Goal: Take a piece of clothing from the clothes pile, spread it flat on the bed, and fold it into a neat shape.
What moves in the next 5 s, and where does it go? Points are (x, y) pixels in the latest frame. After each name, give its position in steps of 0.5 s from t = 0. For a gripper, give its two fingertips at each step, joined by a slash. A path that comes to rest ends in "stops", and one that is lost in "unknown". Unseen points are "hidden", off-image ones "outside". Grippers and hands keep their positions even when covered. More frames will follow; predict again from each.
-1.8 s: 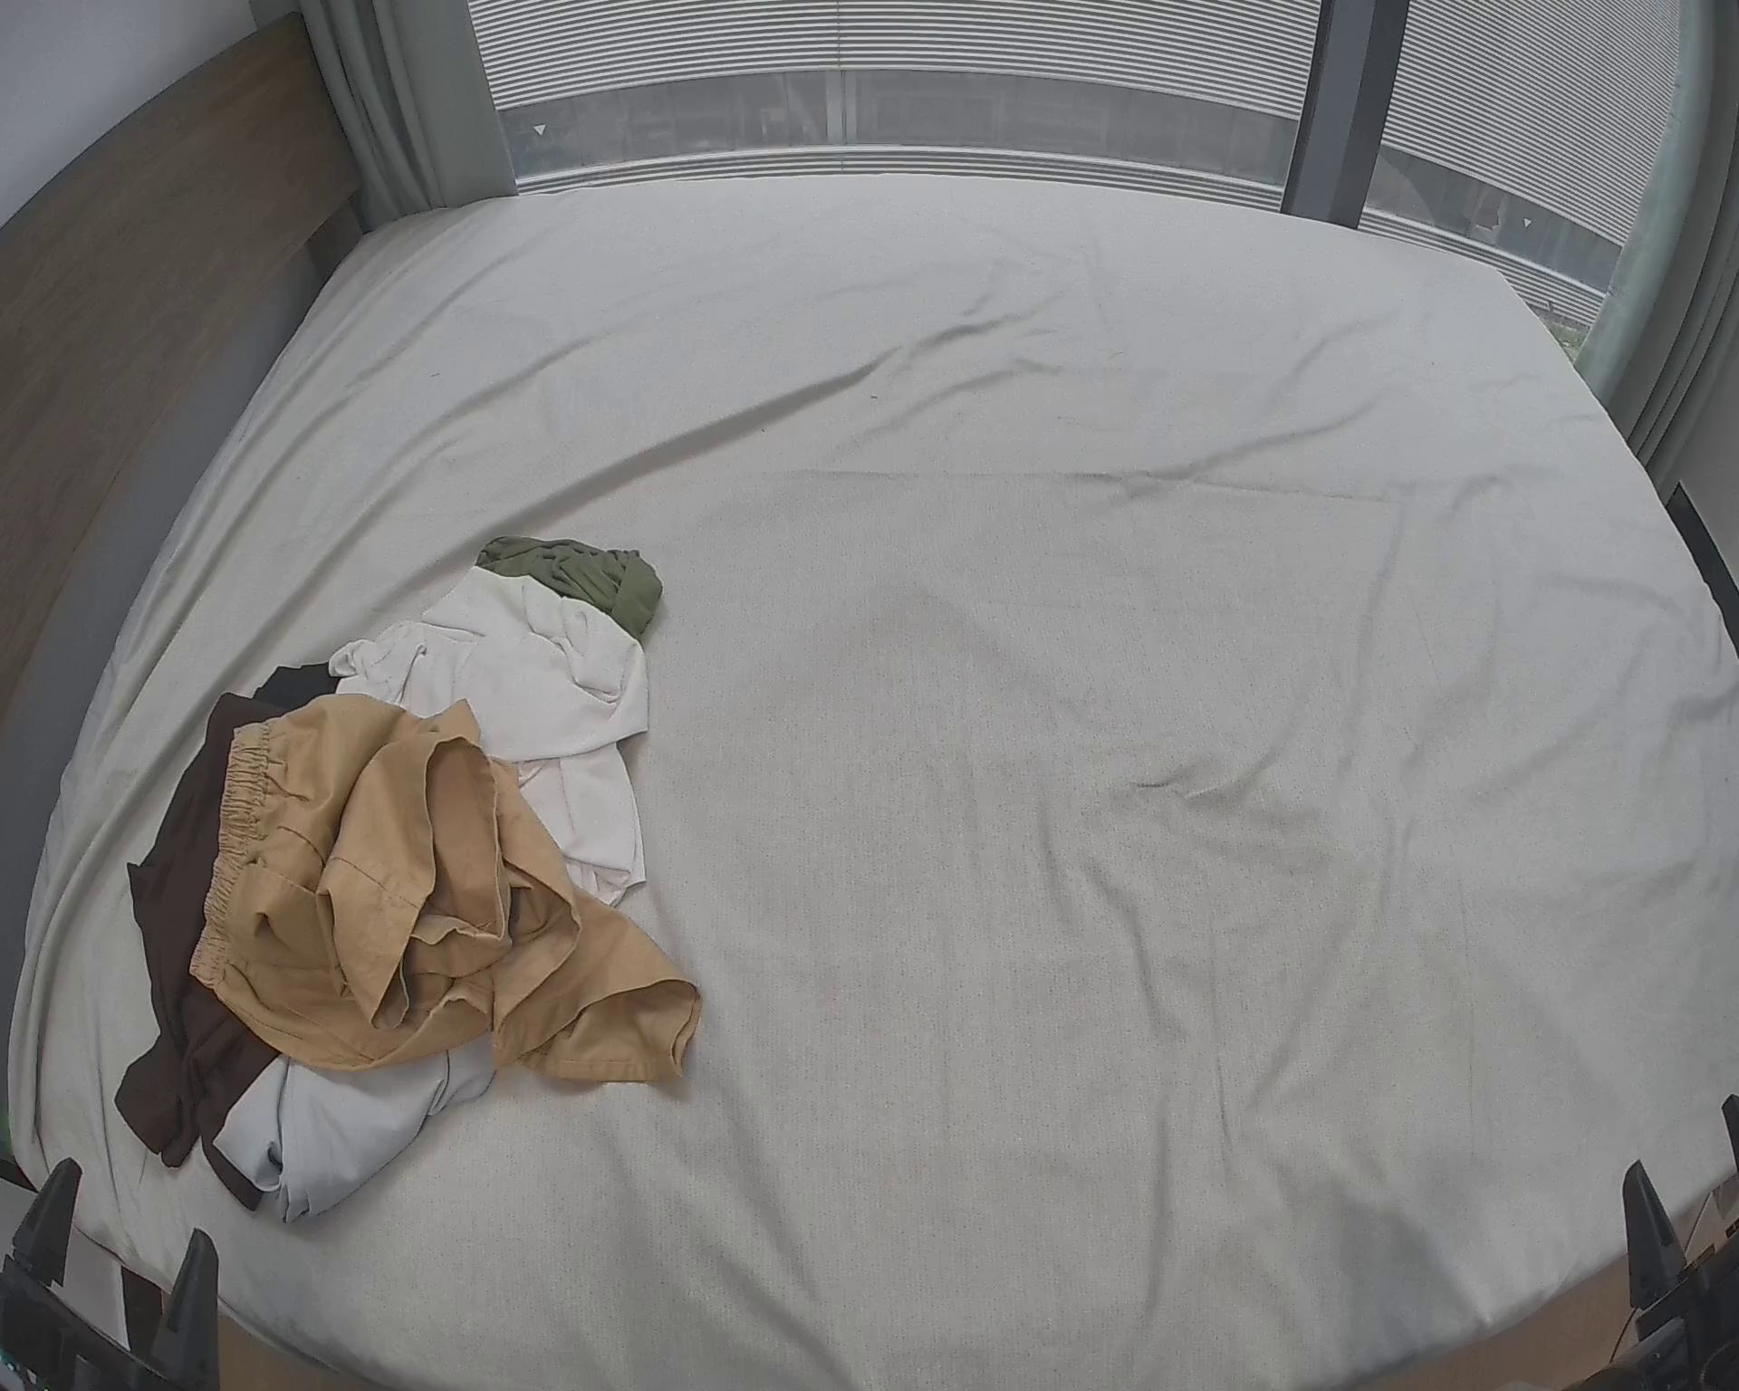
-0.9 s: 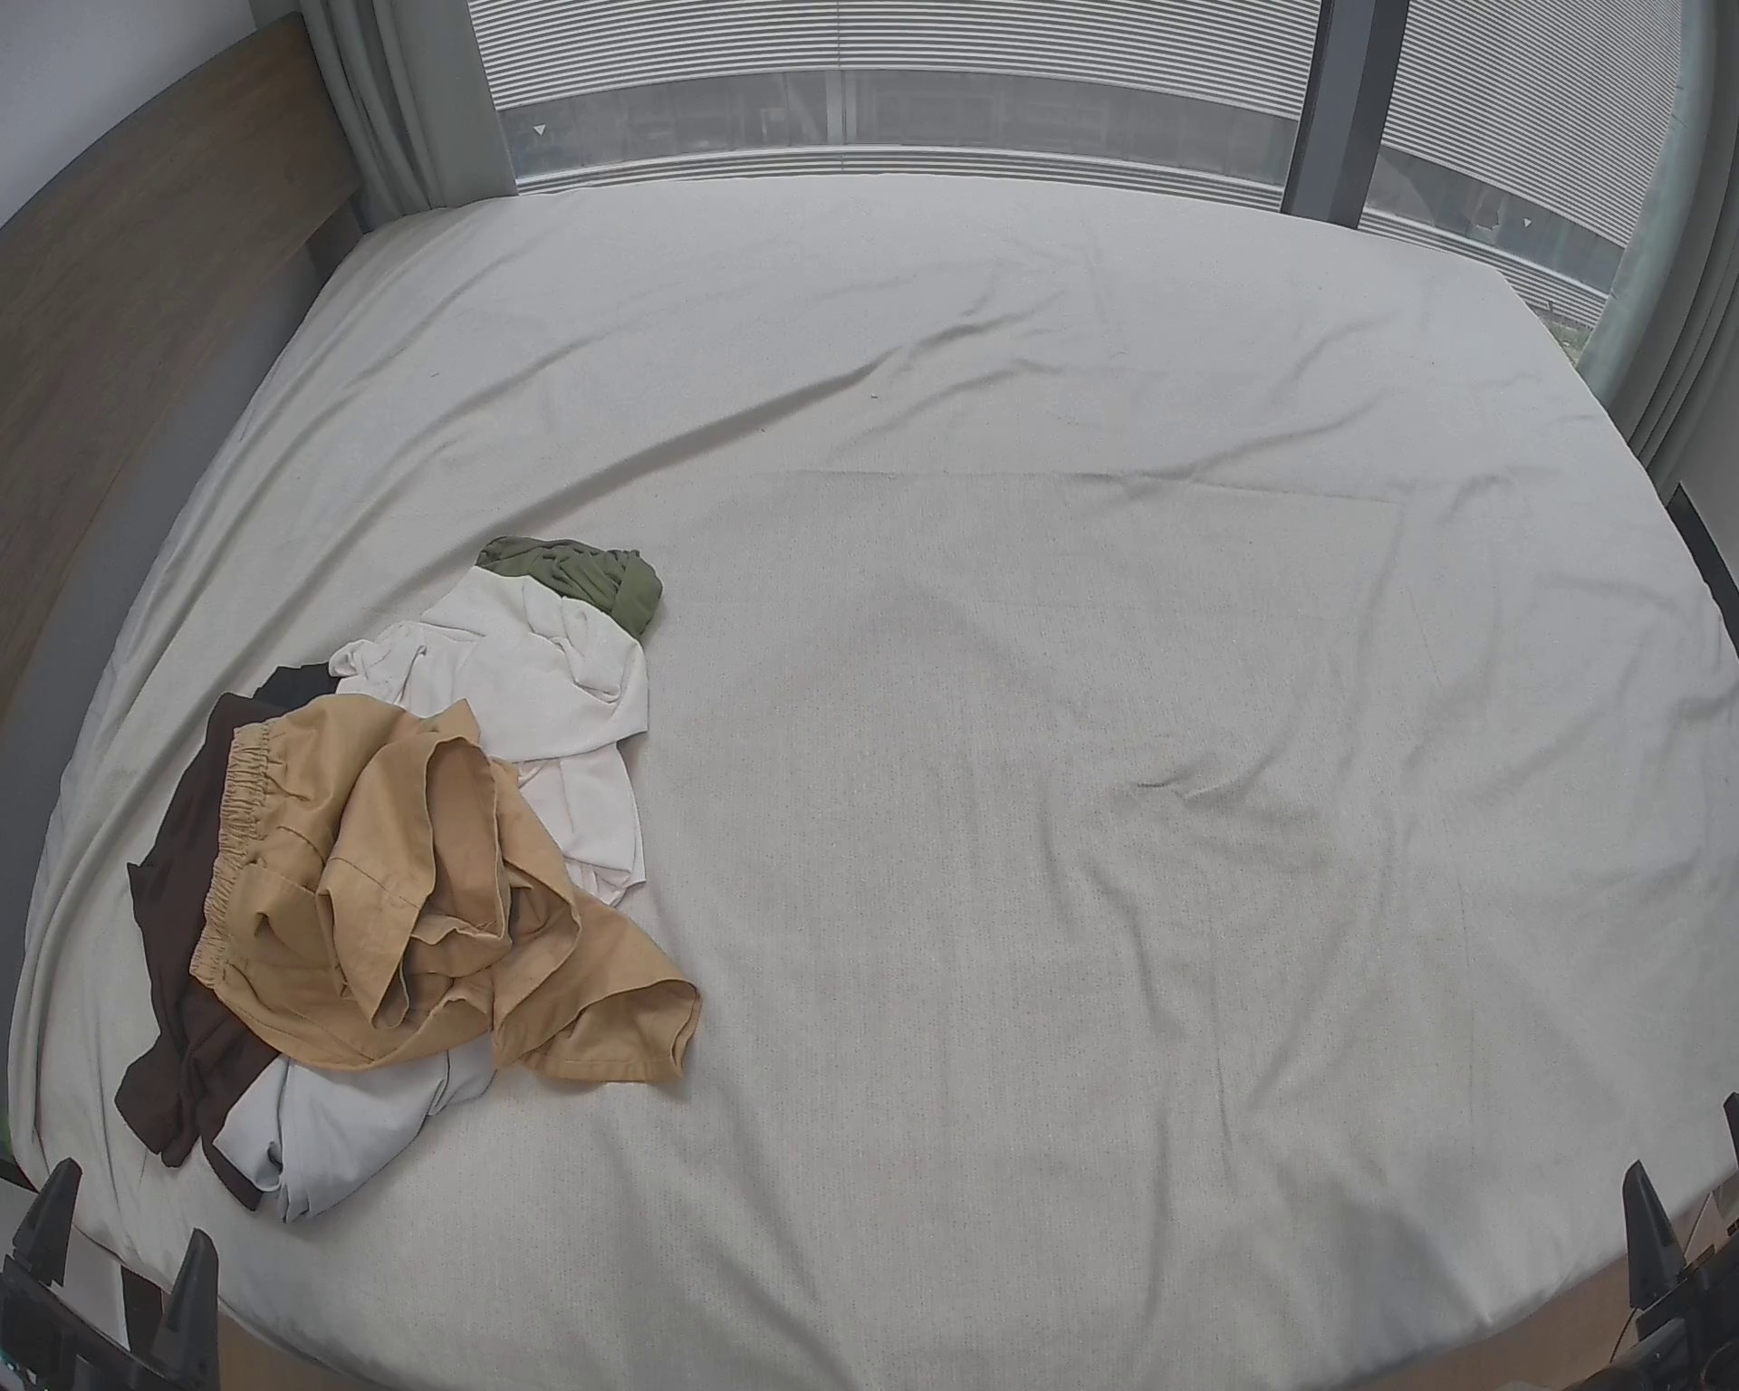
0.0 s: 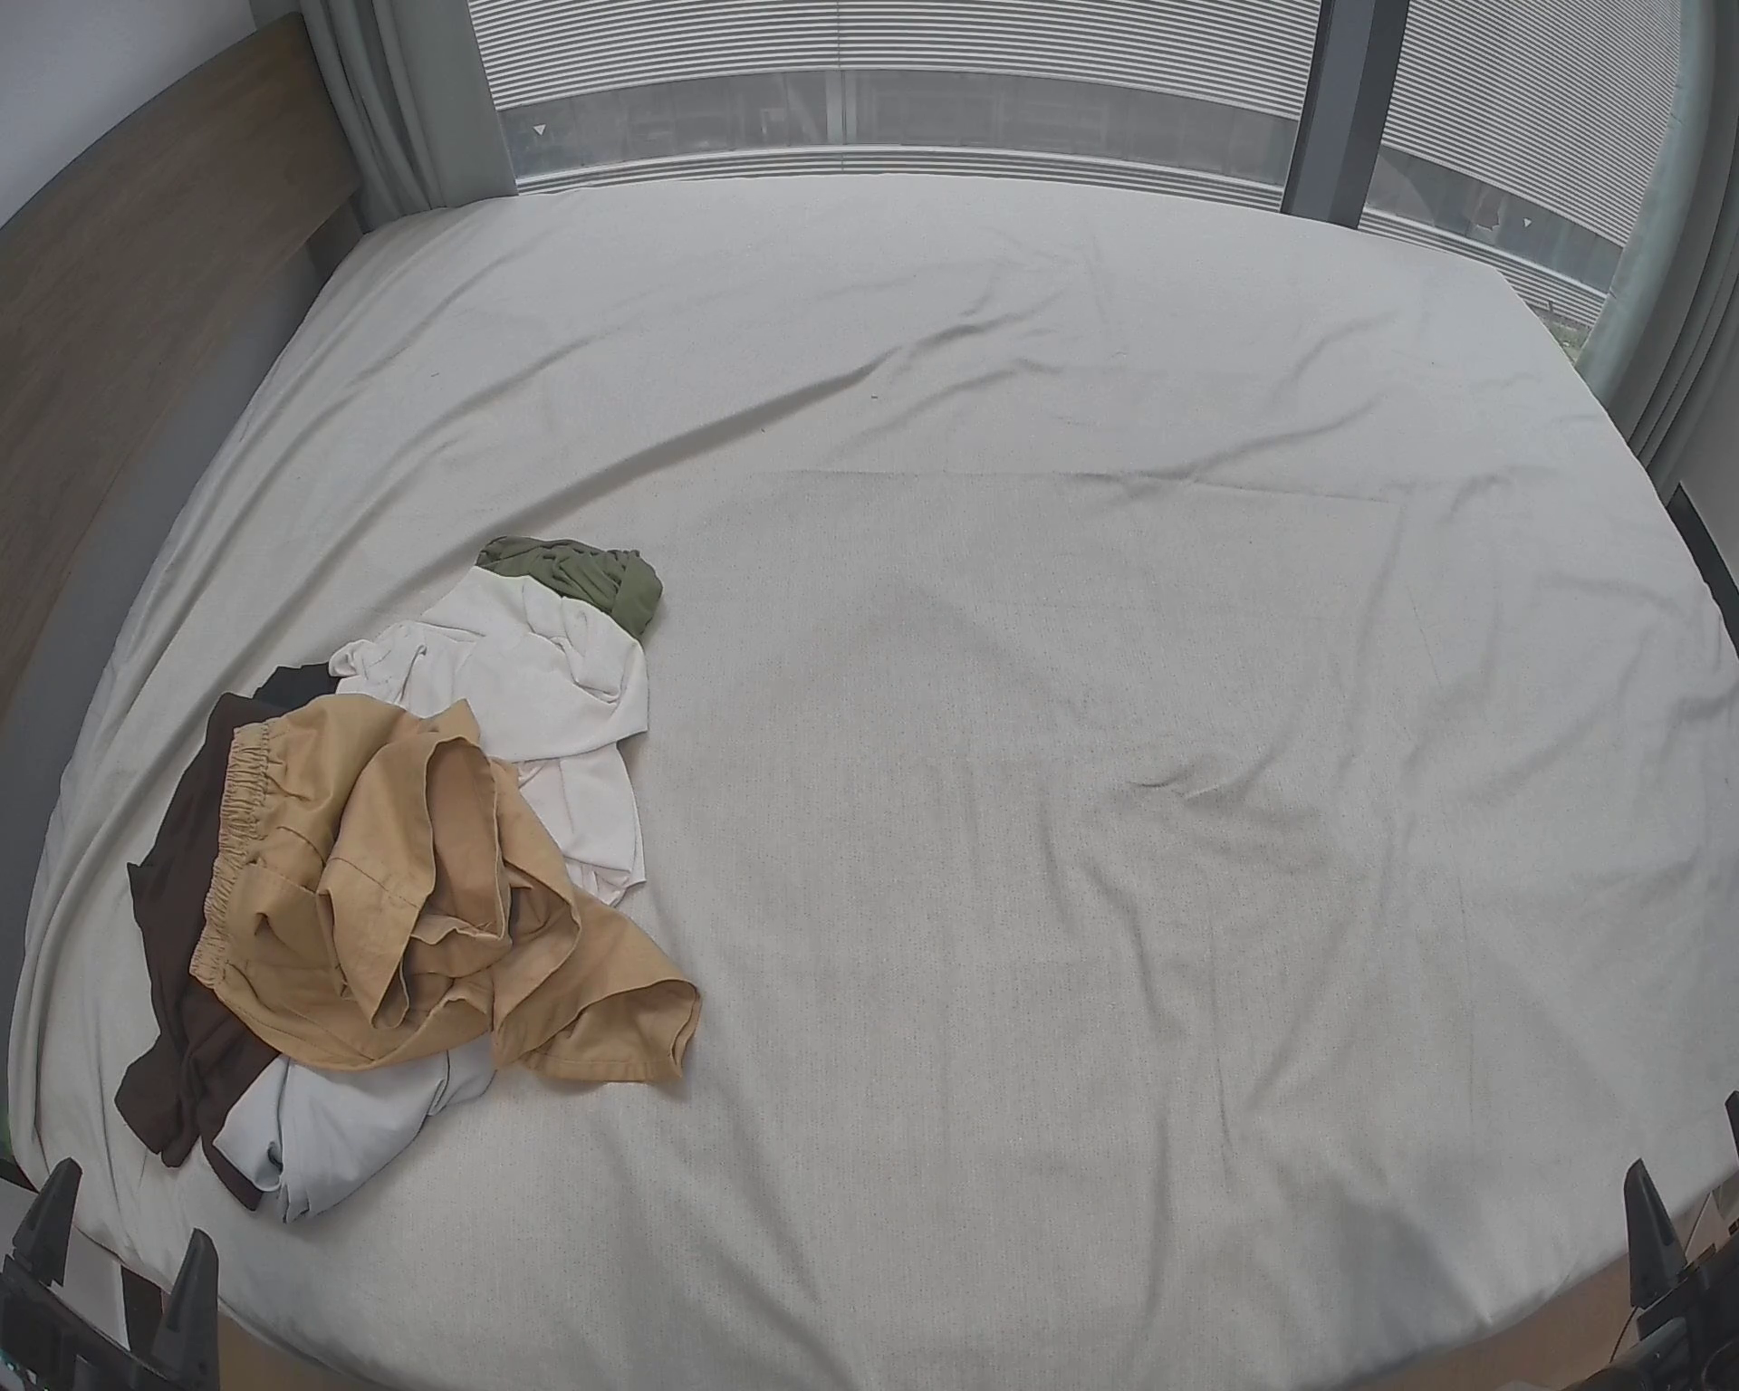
robot's right gripper: (1643, 1156)/(1735, 1092) outside (1678, 890)/outside (1536, 761)/(1605, 757) (1397, 783)/(1470, 782) (1259, 781)/(1345, 783) (1067, 853)/(1176, 840) (899, 924)/(1025, 904) (757, 970)/(889, 943) (650, 1016)/(781, 994) (618, 1053)/(743, 1036)

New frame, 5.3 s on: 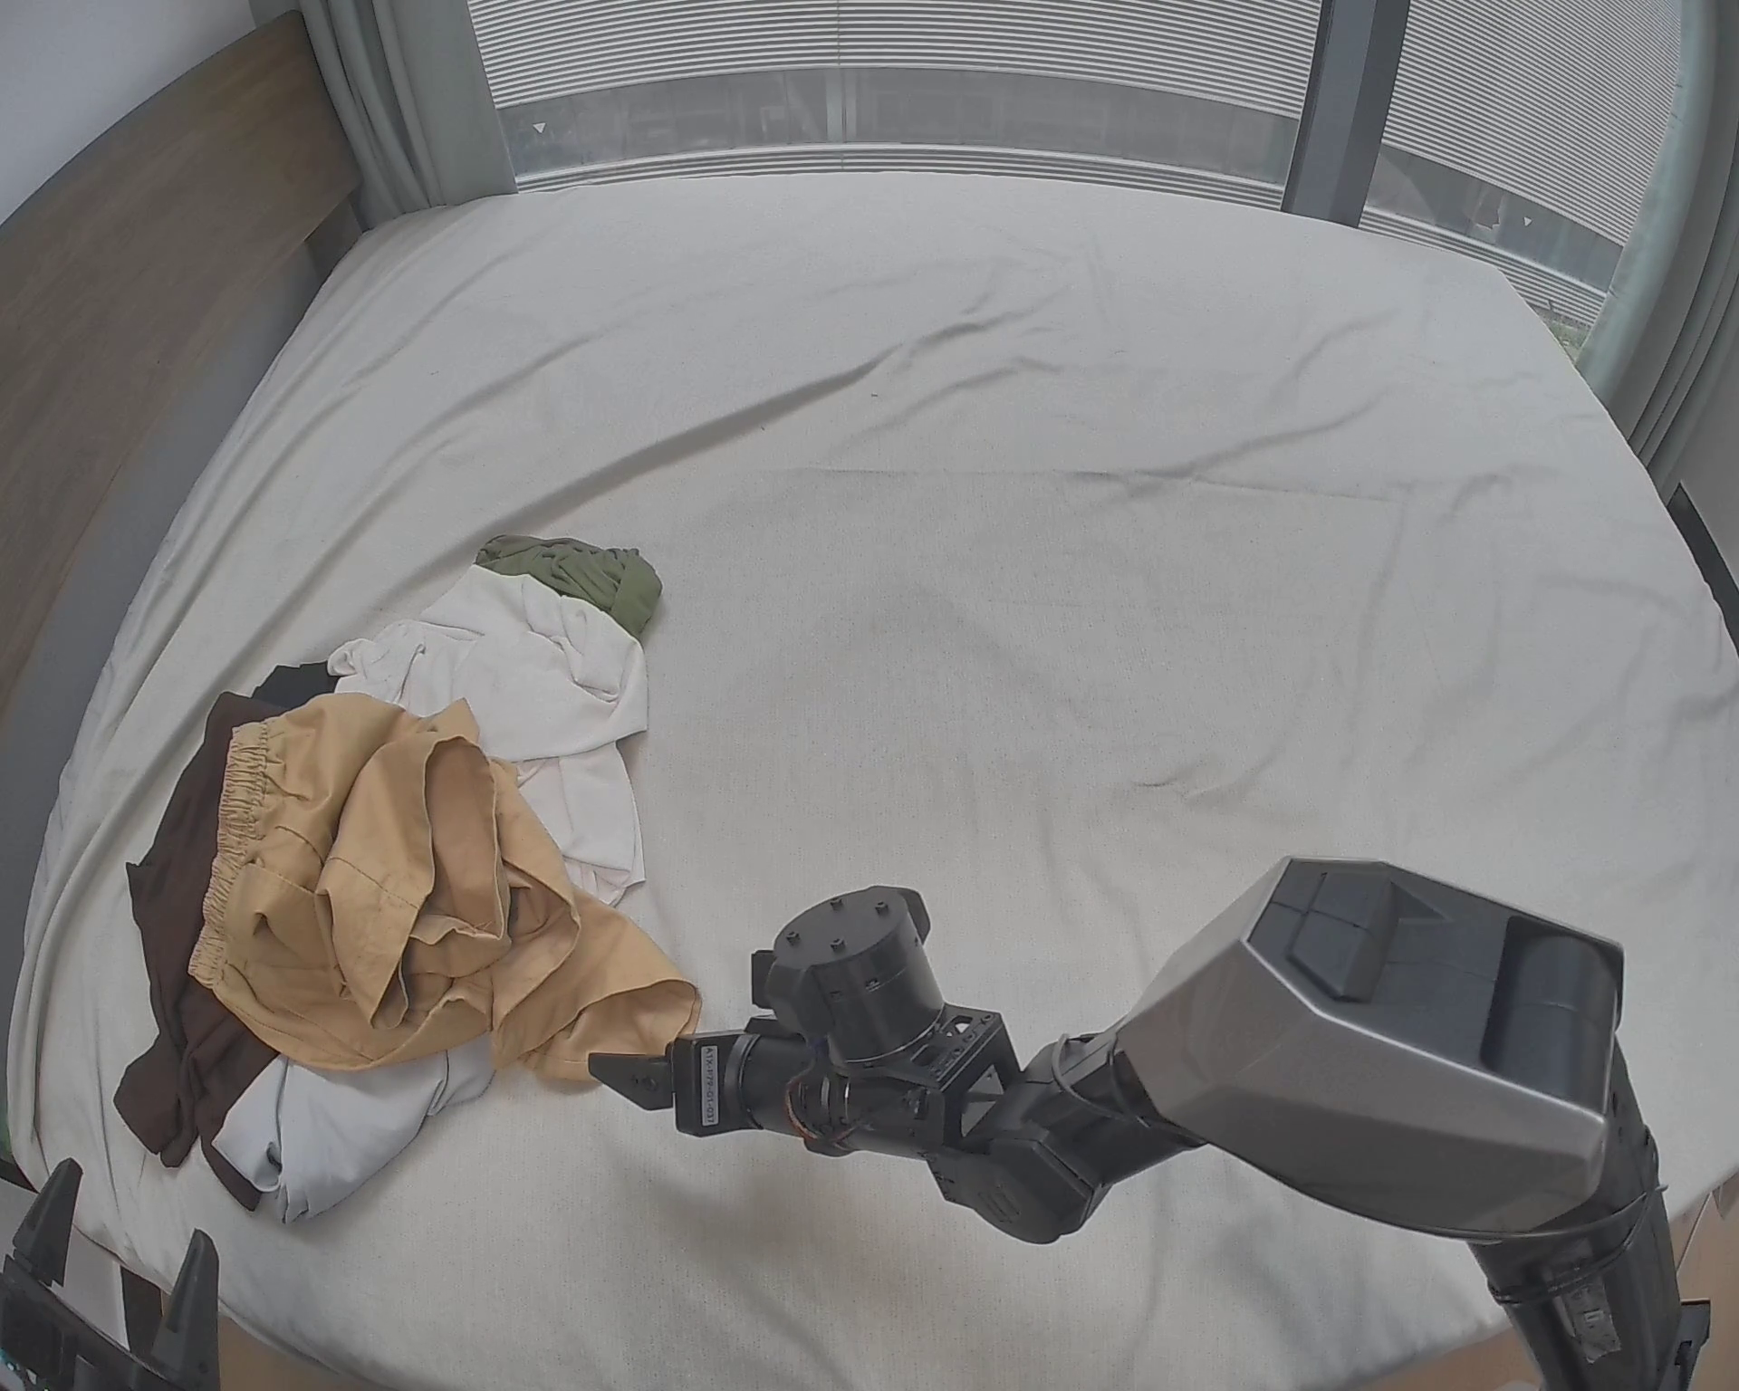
tan drawstring shorts: (418, 907) (418, 907) (420, 908) (428, 912) (444, 919) (460, 924) (478, 924) (526, 939) (583, 957) (630, 973) (683, 986)
robot's right gripper: (594, 1053)/(718, 1041) (571, 1046)/(693, 1041) (651, 1038)/(658, 1038) (704, 1049)/(710, 1049) (770, 1045)/(777, 1045) (805, 1037)/(812, 1038) (857, 1029)/(864, 1030) (922, 1024)/(929, 1024) (1000, 1029)/(1006, 1029) (1041, 1035)/(1048, 1035) (1107, 1046)/(1113, 1046)

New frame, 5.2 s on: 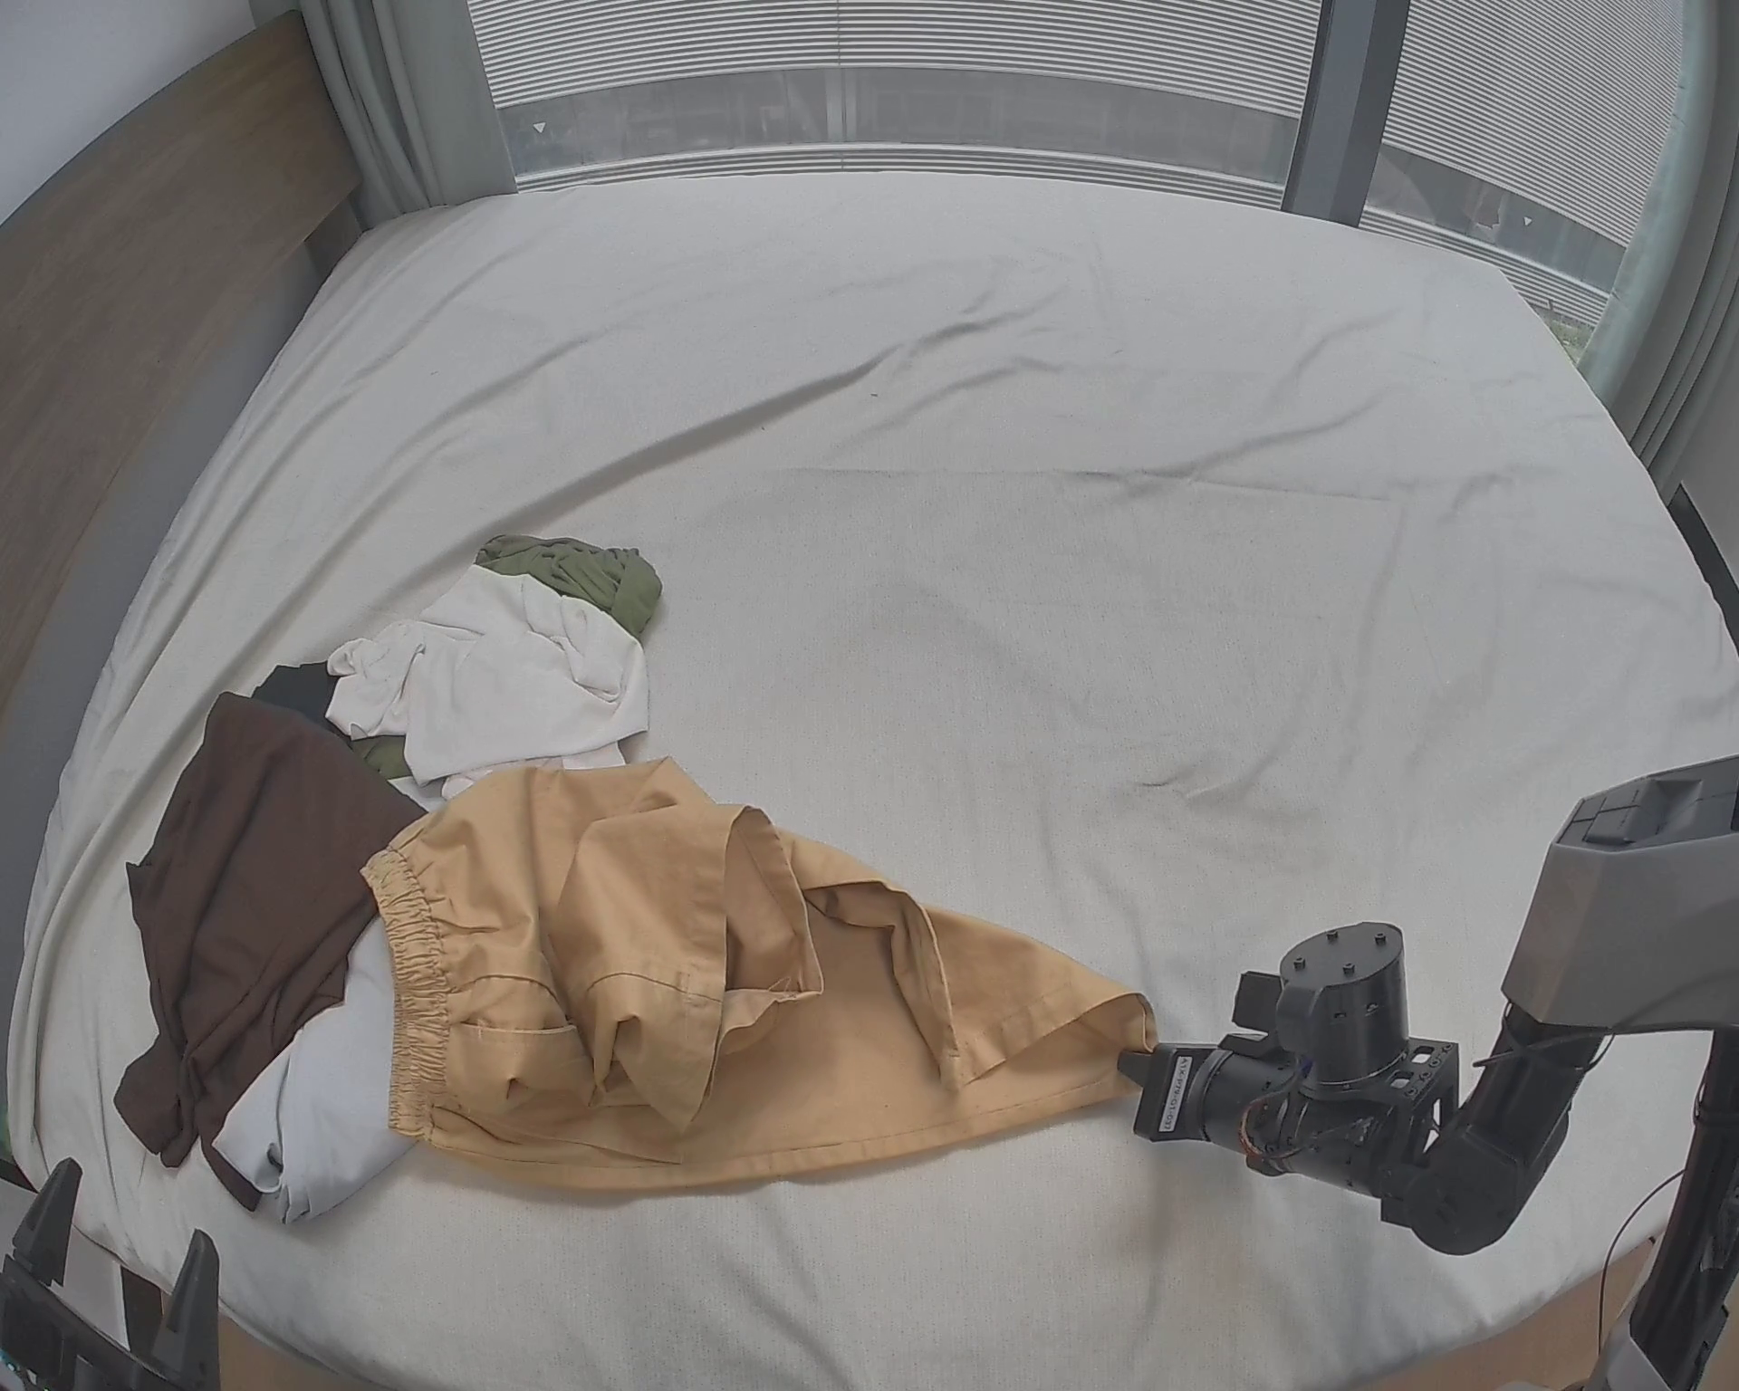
tan drawstring shorts: (704, 992) (744, 1002) (788, 1016) (807, 1024) (826, 1031) stops
robot's left gripper: (76, 1161)/(200, 1233) (76, 1161)/(200, 1233) (76, 1161)/(200, 1233) (76, 1161)/(200, 1233) (76, 1161)/(200, 1233) (76, 1161)/(200, 1234) (76, 1161)/(200, 1233) (76, 1161)/(200, 1233) (76, 1161)/(200, 1233) (76, 1161)/(201, 1234) (18, 1107)/(132, 1193)
robot's right gripper: (1129, 1054)/(1135, 1055) (1174, 1071)/(1180, 1071) (1217, 1100)/(1223, 1100) (1241, 1125)/(1247, 1124) (1254, 1130)/(1259, 1129) (1256, 1120)/(1262, 1120) (1265, 1120)/(1270, 1119) (1218, 1087)/(1324, 1082) (1180, 928)/(1282, 905) (1074, 870)/(1171, 835) (1039, 913)/(1141, 873)

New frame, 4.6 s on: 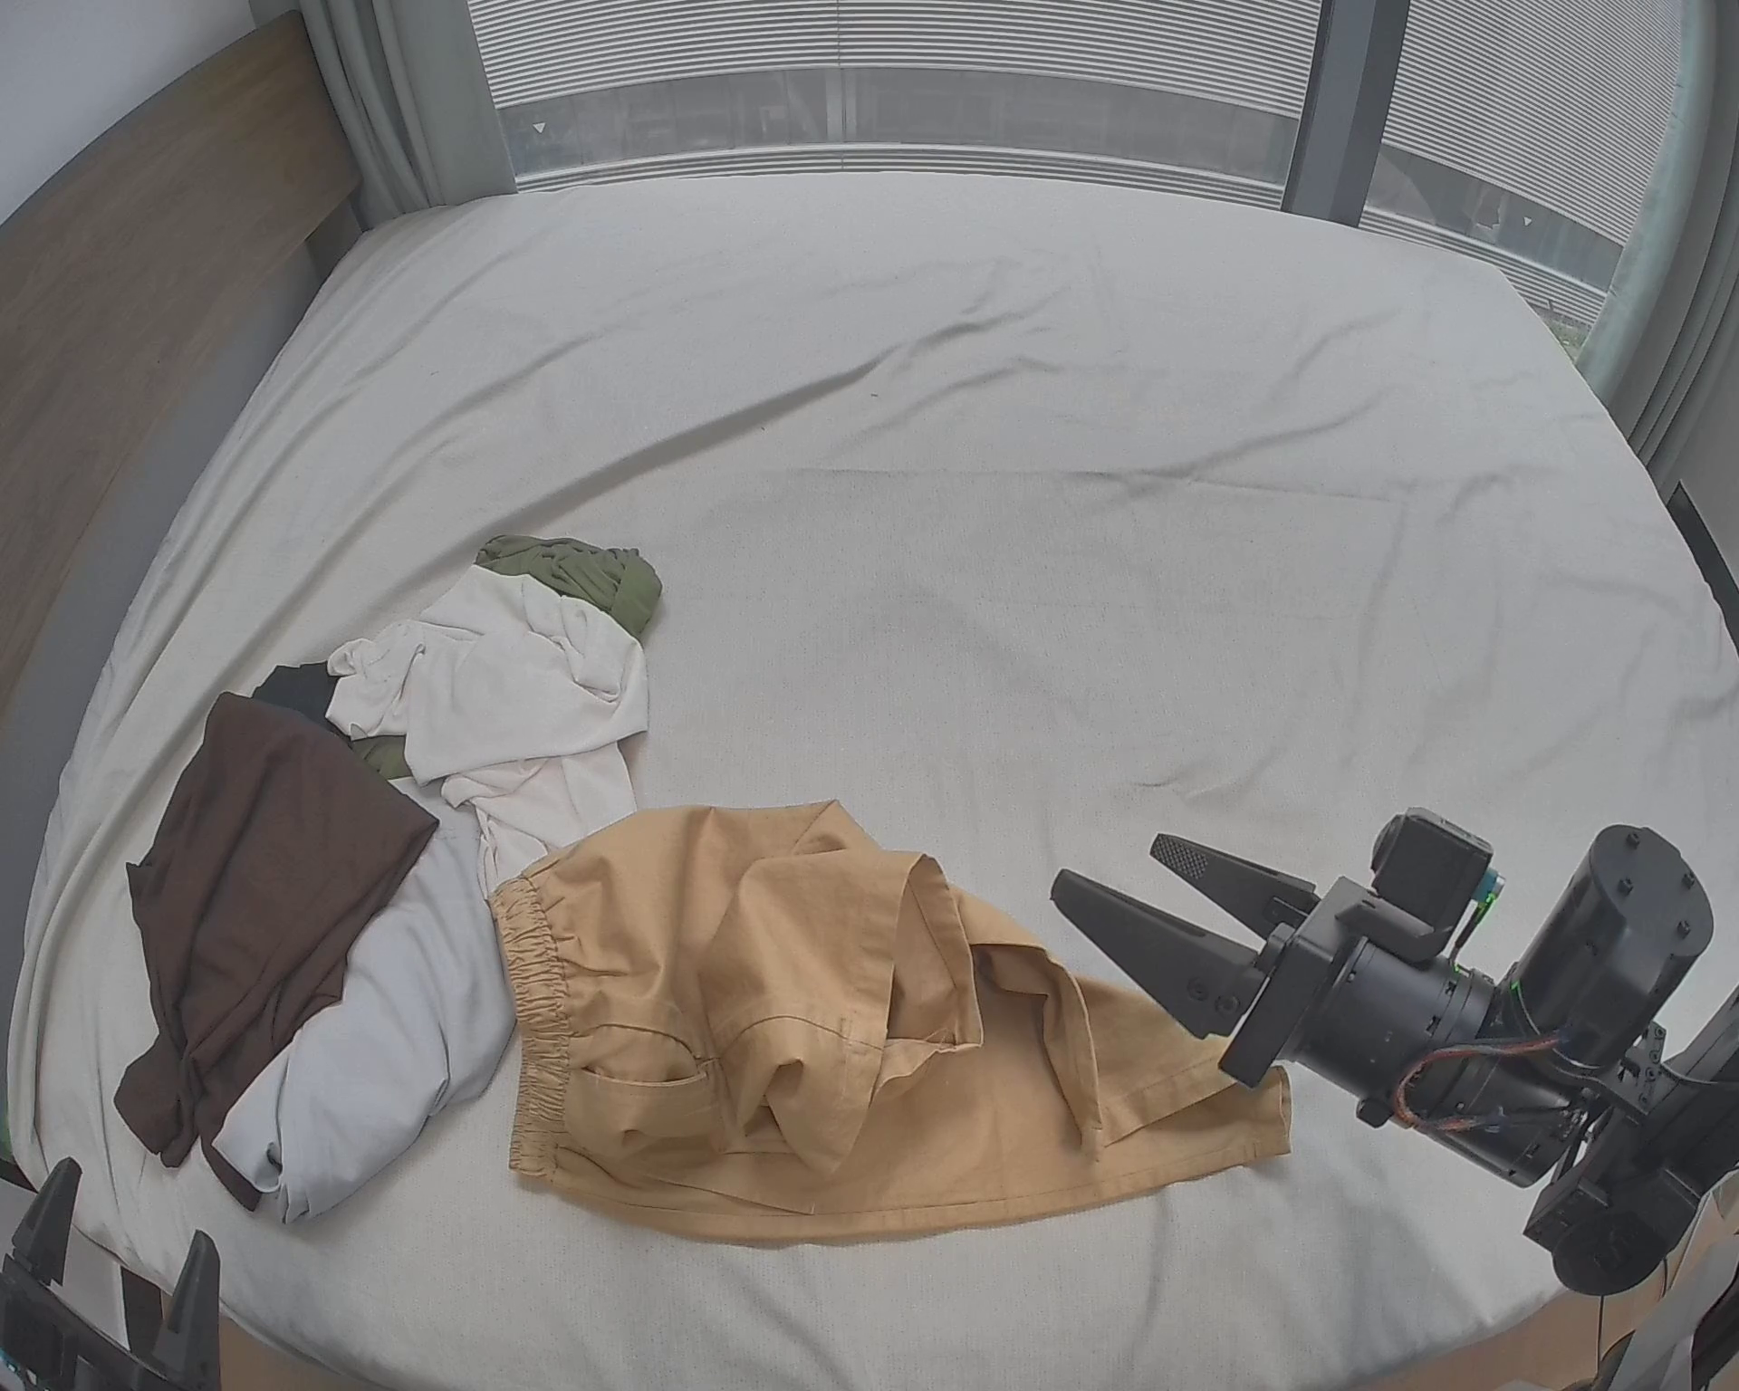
robot's left gripper: (76, 1161)/(201, 1235) outside/(64, 1146) (1, 688)/(27, 694) (253, 677)/(303, 639) (356, 858)/(425, 858) (422, 938)/(505, 946) (454, 963)/(537, 965) (481, 978)/(563, 980) (511, 1024)/(593, 1029) (557, 1031)/(638, 1032) (604, 1031)/(680, 1025)
robot's right gripper: (1063, 880)/(1161, 843) (1038, 914)/(1140, 874) (1040, 926)/(1142, 887) (1046, 934)/(1148, 897) (1043, 935)/(1142, 904) stops

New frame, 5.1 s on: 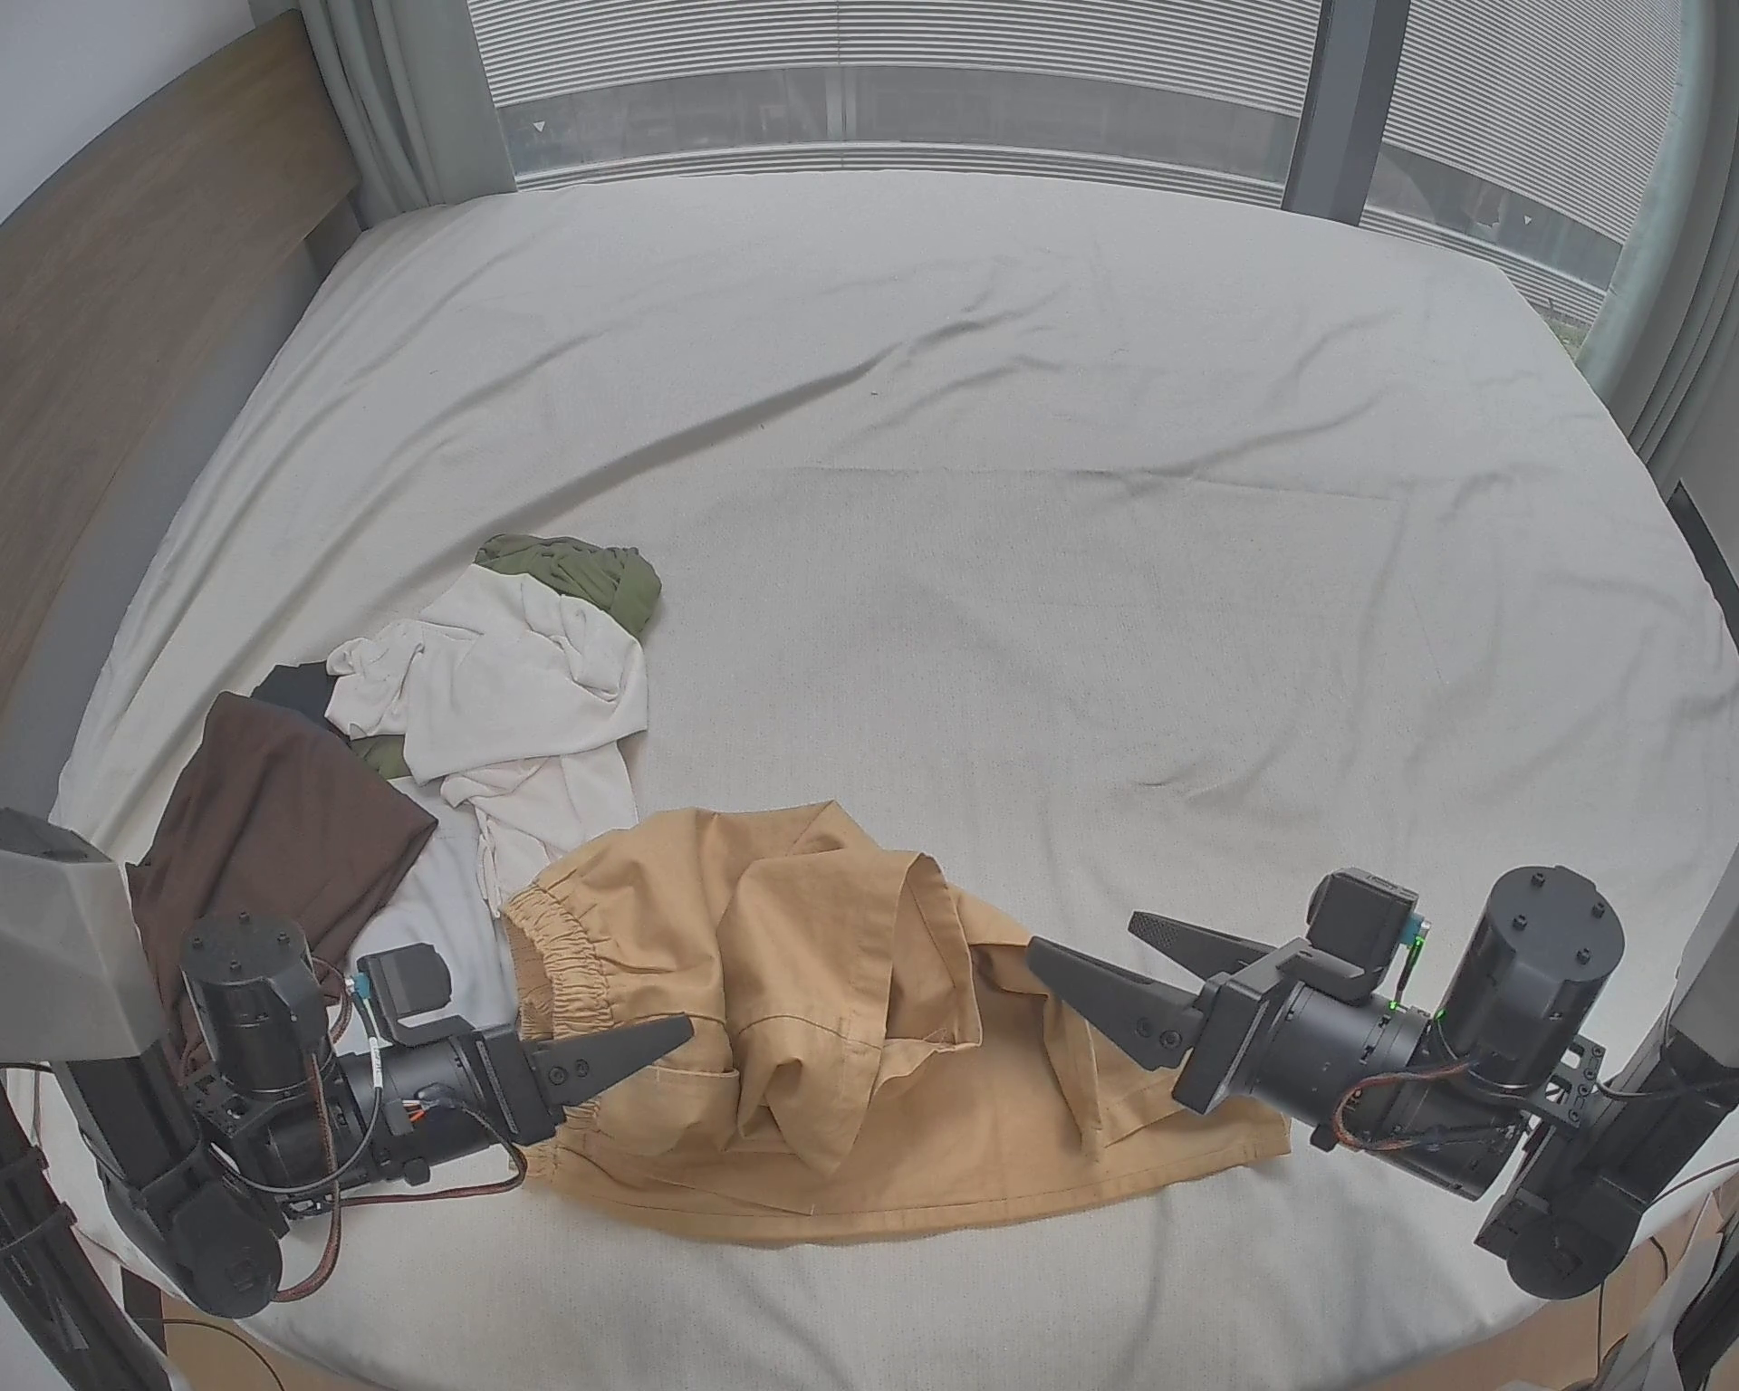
robot's left gripper: (610, 1031)/(686, 1025) (644, 1037)/(724, 1033) (669, 1033)/(703, 1031) (664, 1001)/(668, 1001) (621, 928)/(625, 927) (621, 958)/(637, 957) (621, 1033)/(701, 1036) (647, 1023)/(659, 1023) (630, 970)/(634, 970) (588, 924)/(592, 924) (570, 908)/(574, 908)
robot's right gripper: (1038, 942)/(1139, 916) (1039, 943)/(1141, 917) (1038, 944)/(1139, 918) (1035, 949)/(1137, 921) (1028, 962)/(1132, 933) (1028, 962)/(1131, 934) (1029, 963)/(1132, 934) (1029, 964)/(1132, 935) (1006, 979)/(1112, 949) (898, 933)/(1007, 915) (819, 1024)/(931, 1000)

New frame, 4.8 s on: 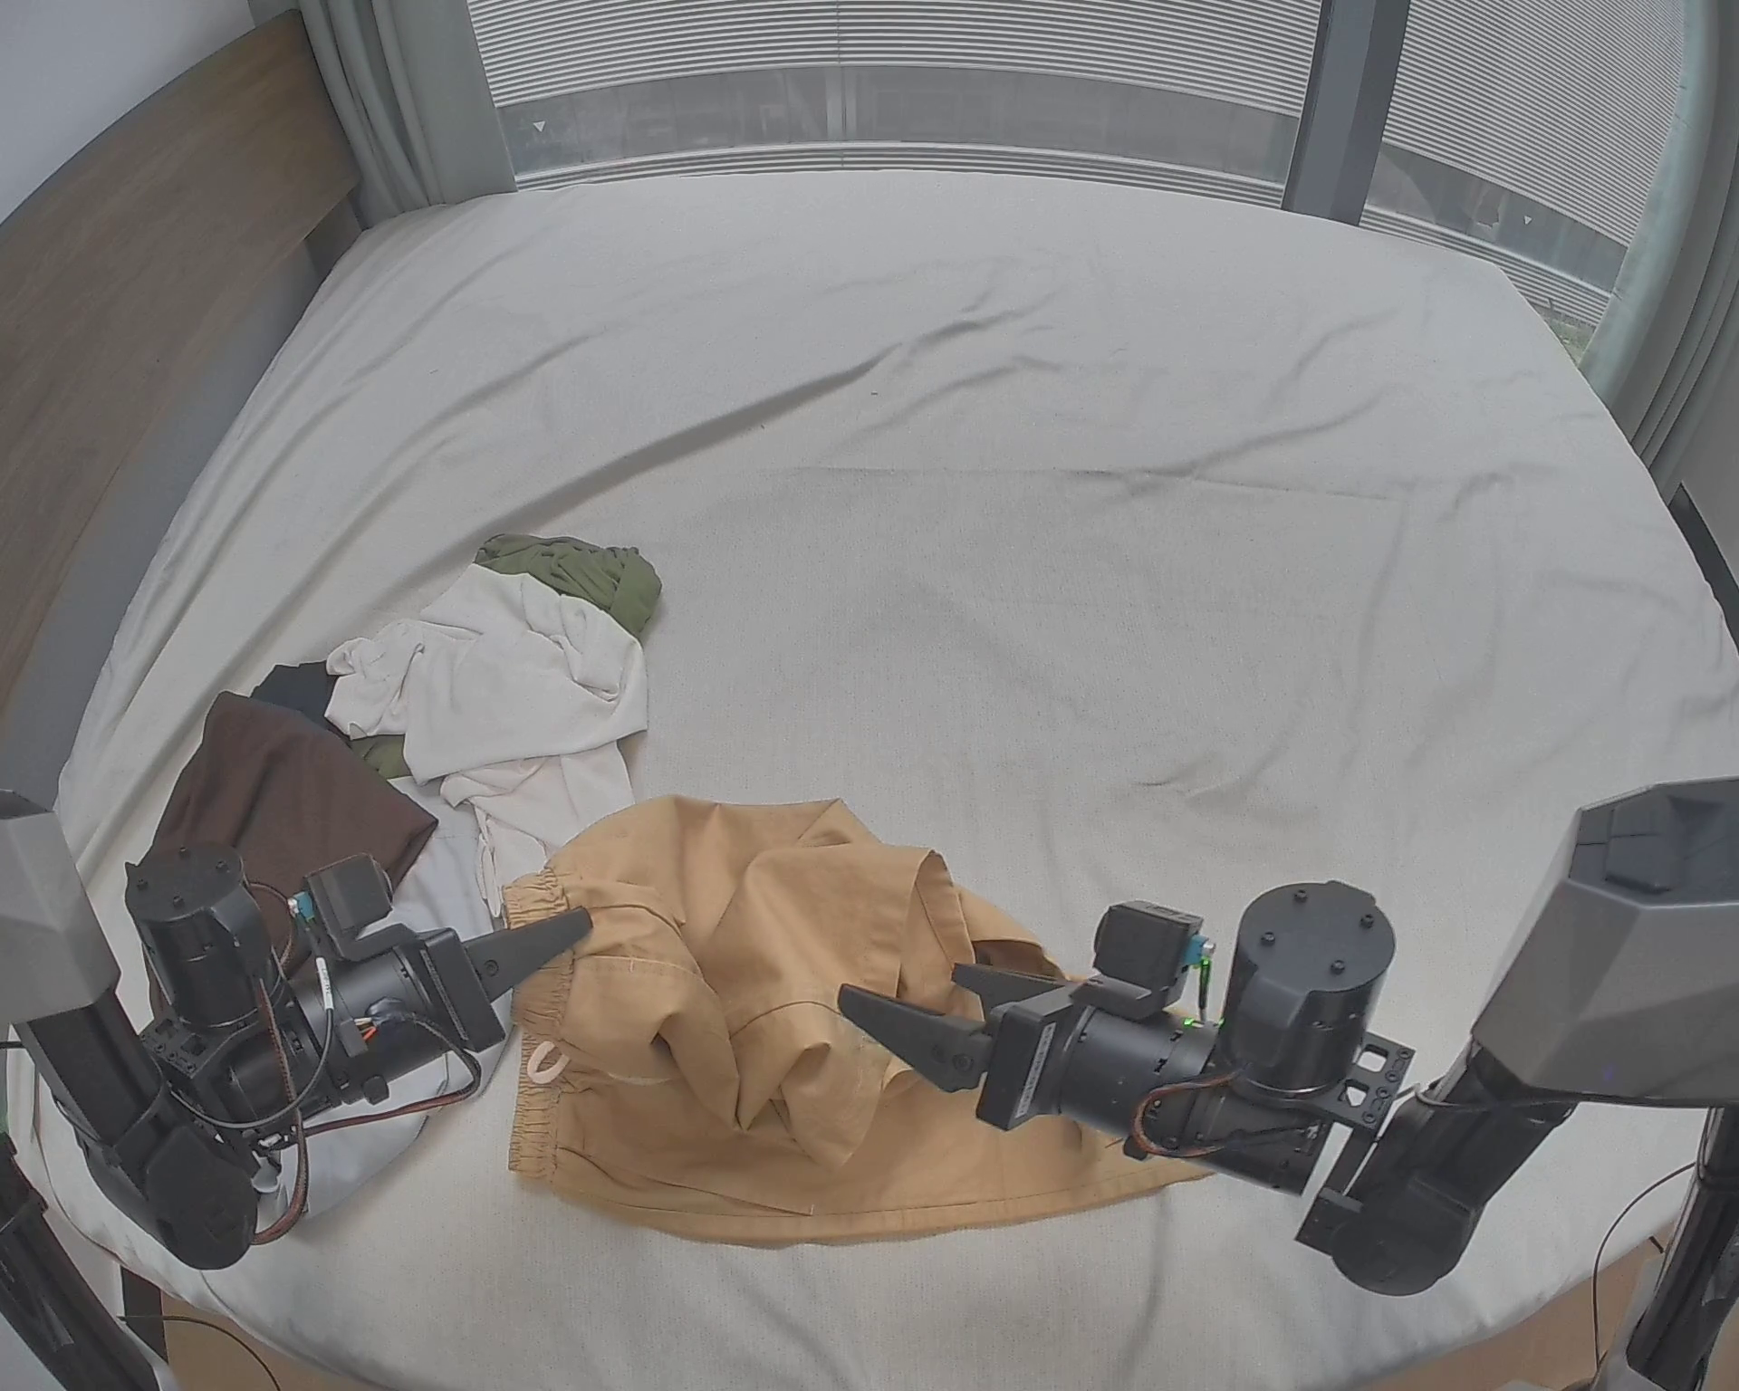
tan drawstring shorts: (834, 1030) (831, 1027) (831, 1027) (831, 1027) (832, 1027) (833, 1027) (834, 1027) (832, 1016) (835, 1001) (839, 986) (841, 970)
robot's left gripper: (578, 915)/(582, 914) (569, 905)/(573, 904) (570, 907)/(574, 906) (571, 909)/(575, 908) (571, 910)/(575, 909) (571, 909)/(575, 908) (573, 909)/(577, 909) (568, 865)/(572, 865) (574, 809)/(578, 810) (568, 742)/(571, 742) (555, 709)/(558, 709)
robot's right gripper: (838, 993)/(951, 970) (806, 1041)/(918, 1018) (763, 1067)/(878, 1039) (728, 1071)/(845, 1041) (701, 1036)/(814, 1007) (669, 996)/(782, 974) (727, 979)/(743, 976) (818, 901)/(824, 900) (962, 805)/(967, 804) (1048, 833)/(1052, 831) (1072, 790)/(1075, 789)

